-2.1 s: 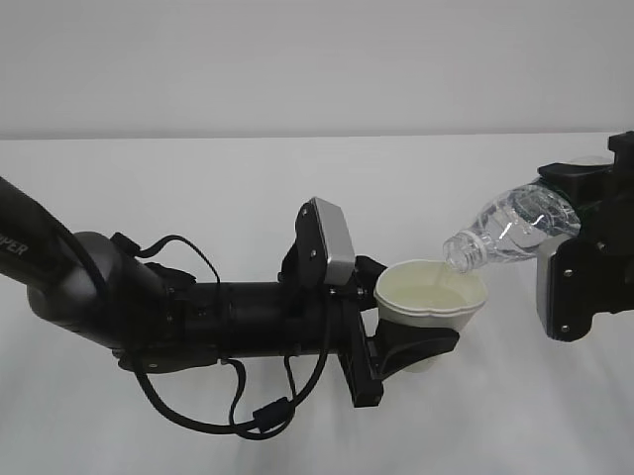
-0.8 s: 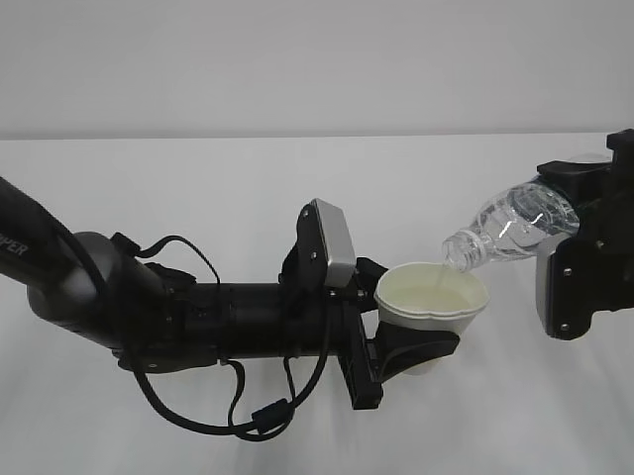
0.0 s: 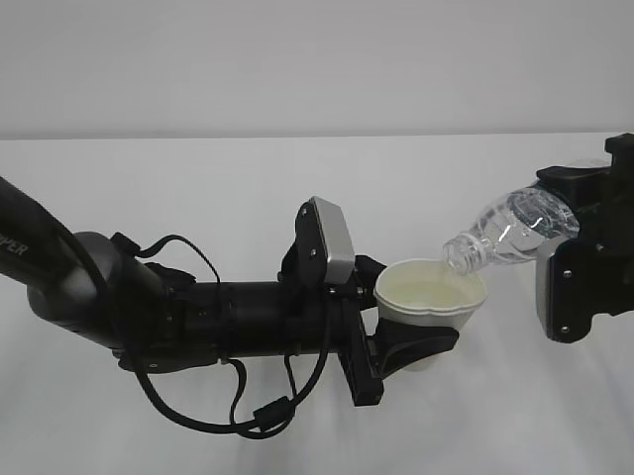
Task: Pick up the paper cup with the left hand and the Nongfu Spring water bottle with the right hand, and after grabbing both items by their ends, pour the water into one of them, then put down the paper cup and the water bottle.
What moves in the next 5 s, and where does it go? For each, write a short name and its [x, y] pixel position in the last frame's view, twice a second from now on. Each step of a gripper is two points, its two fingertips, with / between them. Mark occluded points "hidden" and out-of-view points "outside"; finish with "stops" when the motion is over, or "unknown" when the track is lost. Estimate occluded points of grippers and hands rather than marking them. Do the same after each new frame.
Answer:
clear water bottle with green label: [537, 219] [535, 216] [538, 200] [558, 175] [584, 148] [591, 142] [591, 145] [577, 159] [559, 175] [536, 188] [518, 195]
robot's left gripper: [434, 297]/[453, 336] [431, 289]/[451, 326] stops
robot's right gripper: [546, 211]/[547, 174] [544, 212]/[549, 174] [540, 207]/[554, 168] [545, 183]/[572, 147] [563, 169]/[600, 139] [558, 158]/[600, 141] [550, 178]/[589, 166] [545, 193]/[583, 184] [523, 210]/[558, 203] [499, 217]/[531, 212] [484, 219]/[514, 214]

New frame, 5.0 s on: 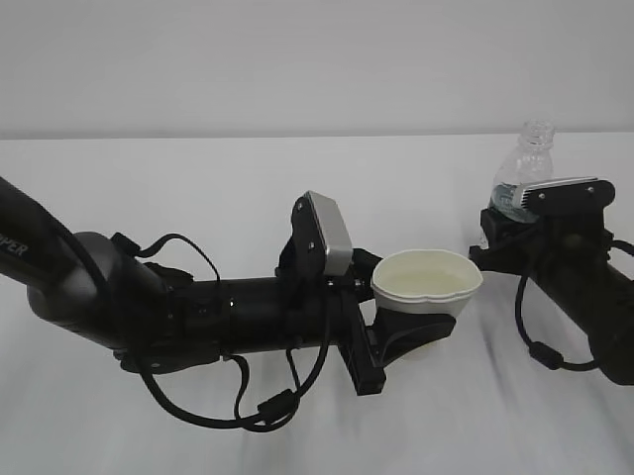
white paper cup: [426, 302] [426, 302] [426, 302] [426, 302] [403, 281] [382, 263] [341, 237] [276, 223] [232, 211] [181, 193] [169, 202]
robot's left gripper: [430, 286]/[450, 322] [430, 287]/[450, 322] [430, 287]/[450, 322] [430, 287]/[450, 323] [408, 268]/[429, 300] [387, 252]/[407, 280] [347, 226]/[368, 248] [268, 218]/[288, 236] [234, 202]/[256, 216] [181, 186]/[205, 195] [171, 196]/[195, 204]
robot's right gripper: [486, 219]/[515, 214] [477, 220]/[506, 216] [477, 221]/[506, 218] [468, 222]/[512, 218] [492, 225]/[539, 222] [500, 224]/[549, 219] [532, 238]/[587, 230] [532, 263]/[587, 253] stops

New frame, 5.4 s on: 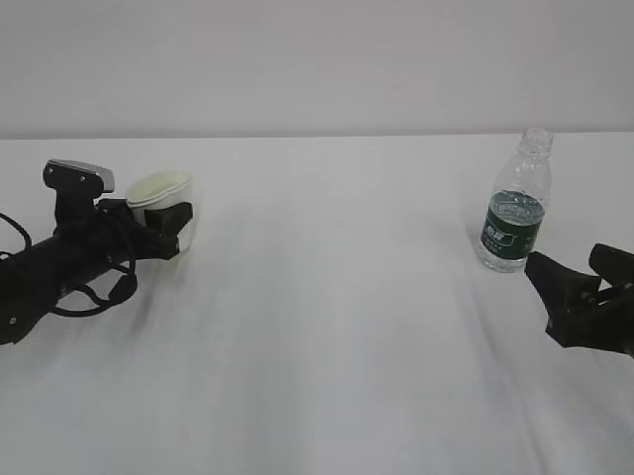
robot's left gripper: [163, 201]/[188, 207] [158, 203]/[183, 207] [159, 200]/[184, 203] [156, 201]/[188, 206] [152, 203]/[194, 209] [147, 210]/[191, 218] [135, 218]/[181, 225] [113, 203]/[160, 210] [89, 166]/[136, 173] [13, 85]/[68, 98] outside
robot's right gripper: [531, 263]/[586, 255] [530, 263]/[584, 255] [527, 264]/[581, 256] [527, 264]/[580, 256] [527, 264]/[580, 256] [527, 264]/[580, 256] [530, 262]/[584, 255] [575, 206]/[632, 198] outside outside outside

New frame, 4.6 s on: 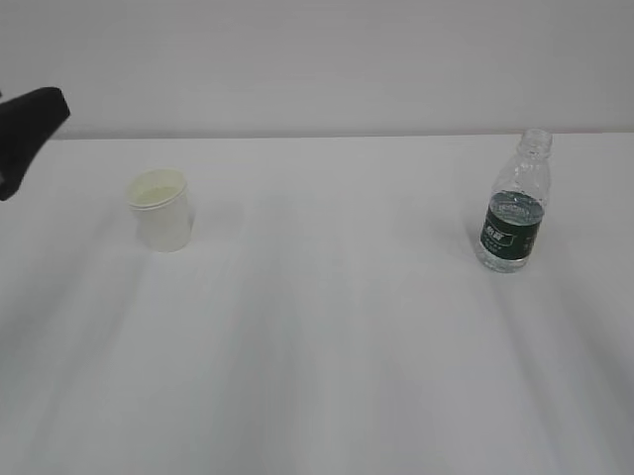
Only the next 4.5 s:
robot's left gripper: outside/[55, 91] outside outside stops

